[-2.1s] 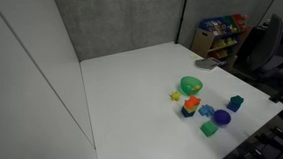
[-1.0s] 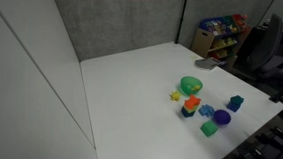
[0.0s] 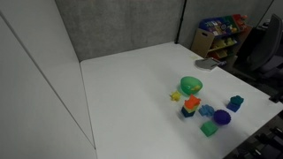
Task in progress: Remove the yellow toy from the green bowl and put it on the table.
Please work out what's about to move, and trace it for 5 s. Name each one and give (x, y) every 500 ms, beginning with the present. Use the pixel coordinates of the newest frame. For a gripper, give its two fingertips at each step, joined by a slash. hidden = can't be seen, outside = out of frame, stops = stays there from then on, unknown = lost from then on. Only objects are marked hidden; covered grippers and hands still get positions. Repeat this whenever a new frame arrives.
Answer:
gripper: outside (270, 10)/(253, 7) (241, 18)/(224, 15) (218, 34)/(204, 33) (209, 51)/(195, 50) (208, 62)/(194, 60) (209, 64)/(196, 62) (207, 69)/(194, 67) (202, 74)/(189, 72) (200, 80)/(188, 79) (201, 85)/(188, 83)

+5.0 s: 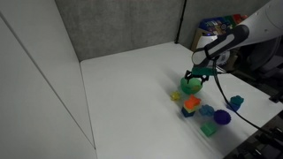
yellow toy duck: (196, 88) (196, 88) (197, 89) (199, 89) (199, 89) (198, 86) (195, 80) (196, 75) (209, 77) (216, 85) (215, 96)
gripper: (201, 85)/(188, 83) (200, 85)/(187, 84) (201, 87)/(189, 86) (204, 88)/(191, 88) (203, 88)/(191, 88) (201, 89)/(193, 89) (198, 84)/(193, 83) (201, 75)/(195, 74) (215, 76)/(209, 75) (221, 86)/(215, 85) (223, 85)/(212, 84)

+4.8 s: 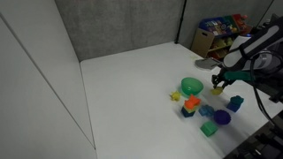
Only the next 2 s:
yellow toy duck: (217, 91) (212, 103) stops
gripper: (222, 89)/(215, 88) (224, 78)/(210, 76) (228, 69)/(213, 69) (239, 61)/(223, 63) (257, 56)/(242, 60)

